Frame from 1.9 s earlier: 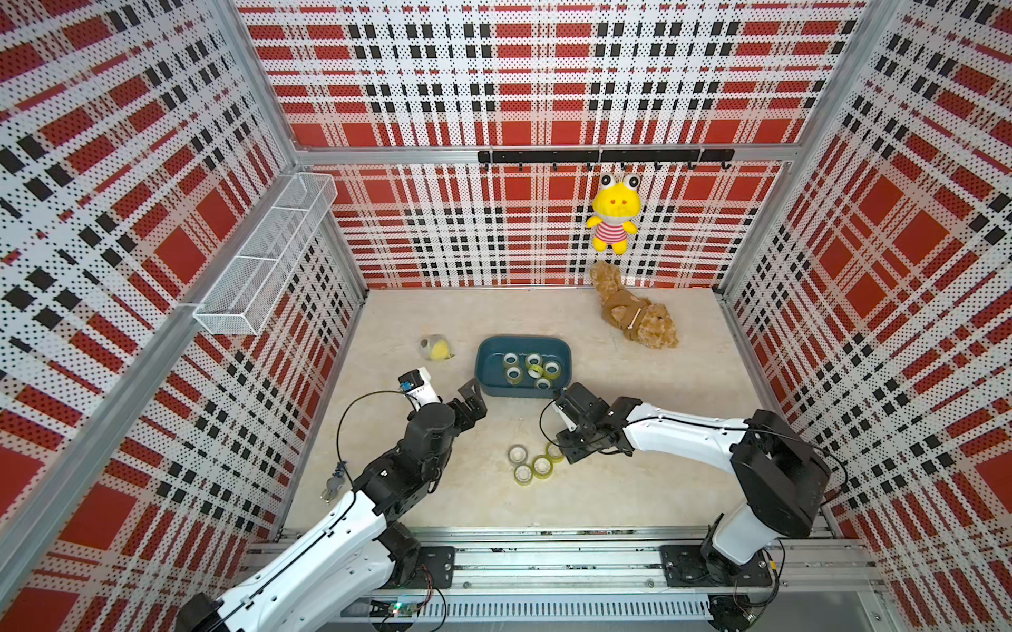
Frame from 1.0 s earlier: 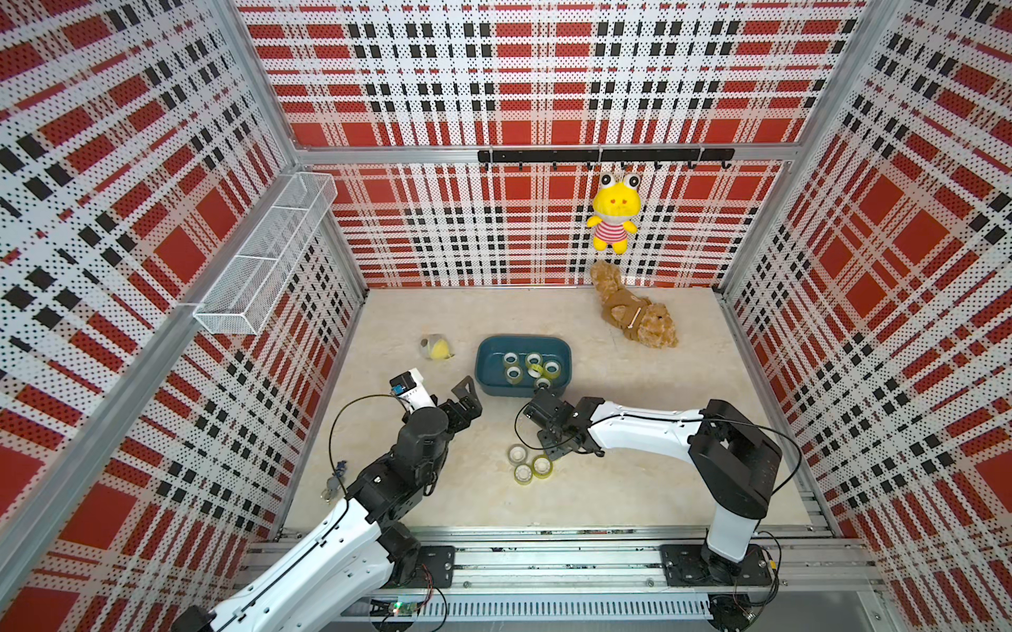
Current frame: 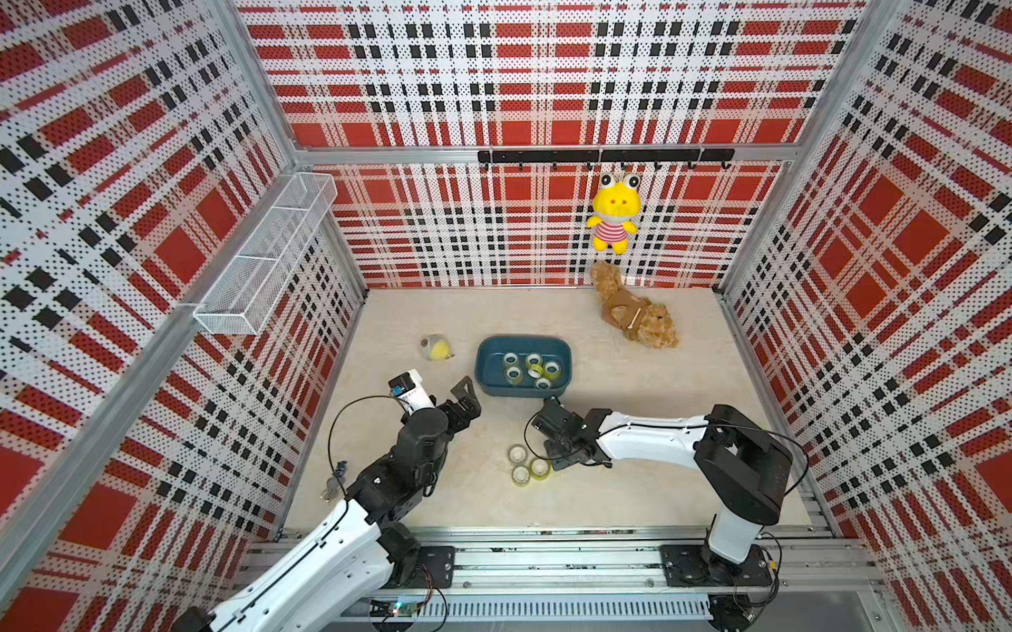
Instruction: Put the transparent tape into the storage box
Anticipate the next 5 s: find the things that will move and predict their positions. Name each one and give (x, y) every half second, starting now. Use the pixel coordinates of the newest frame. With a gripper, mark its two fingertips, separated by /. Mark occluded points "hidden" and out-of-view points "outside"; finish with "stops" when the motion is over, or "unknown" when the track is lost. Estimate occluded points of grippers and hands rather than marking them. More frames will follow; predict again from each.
yellowish transparent tape roll: hidden hidden (517, 359) (506, 367) (496, 374) stops
robot's left gripper: (434, 398)/(470, 379) (433, 397)/(469, 379) (424, 390)/(460, 371) (403, 389)/(434, 366) (414, 391)/(445, 371) (444, 399)/(478, 383) (444, 396)/(477, 379) (442, 396)/(476, 378) (441, 395)/(474, 377) stops
robot's right gripper: (560, 452)/(567, 449) (572, 450)/(576, 449) (550, 375)/(554, 374) (497, 362)/(507, 359) (506, 367)/(527, 361) (546, 422)/(565, 413) (533, 465)/(550, 453) (529, 470)/(547, 459) (529, 474)/(546, 462) (534, 468)/(537, 467) (553, 466)/(557, 464)

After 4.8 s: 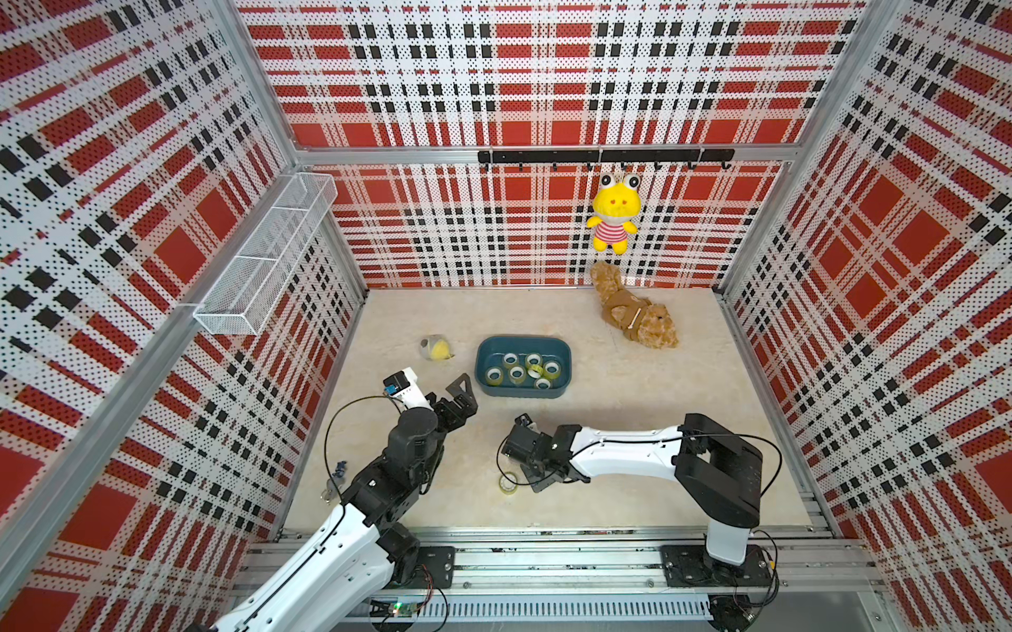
robot's right gripper: (541, 469)/(545, 466) (560, 437)/(564, 436) (537, 368)/(541, 367) (514, 360)/(532, 355) (524, 369)/(548, 363) (546, 425)/(567, 419) (540, 447)/(562, 438) (524, 439)/(545, 429) (519, 446)/(540, 434) stops

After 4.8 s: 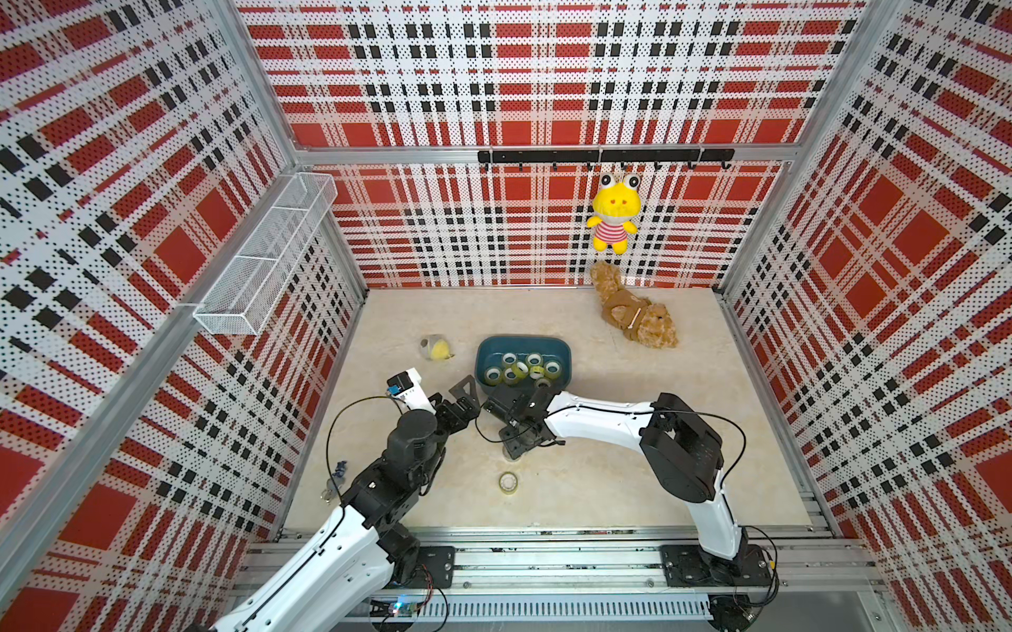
robot's right gripper: (513, 446)/(532, 434) (526, 449)/(546, 438) (532, 445)/(536, 443) (542, 429)/(545, 428) (514, 345)/(517, 344) (494, 371)/(513, 365) (519, 360)/(541, 353) (520, 469)/(539, 455) (506, 486)/(526, 471) (516, 475)/(537, 459) (516, 474)/(524, 468)

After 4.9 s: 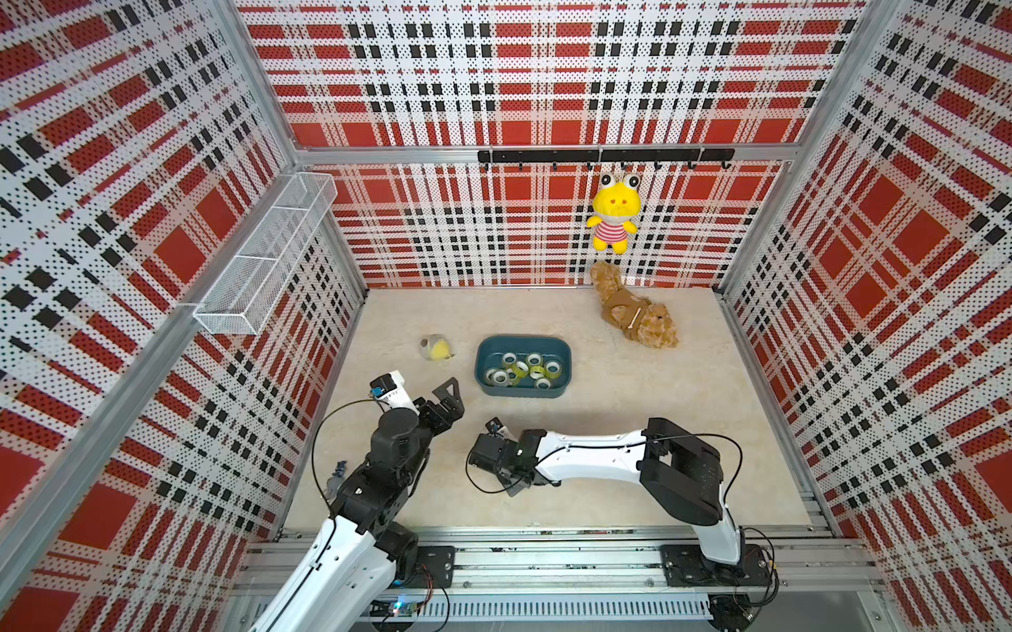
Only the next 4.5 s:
robot's left gripper: (422, 399)/(455, 381) (422, 399)/(454, 380) (424, 399)/(456, 380) (429, 399)/(461, 380) (396, 393)/(431, 371) (363, 403)/(404, 378) (354, 411)/(394, 388) (372, 388)/(413, 372) (381, 372)/(422, 361) (382, 372)/(423, 361)
robot's right gripper: (512, 477)/(530, 462) (525, 471)/(528, 469) (529, 399)/(532, 398) (497, 374)/(516, 368) (531, 347)/(569, 338) (624, 368)/(667, 367) (662, 369)/(704, 373) stops

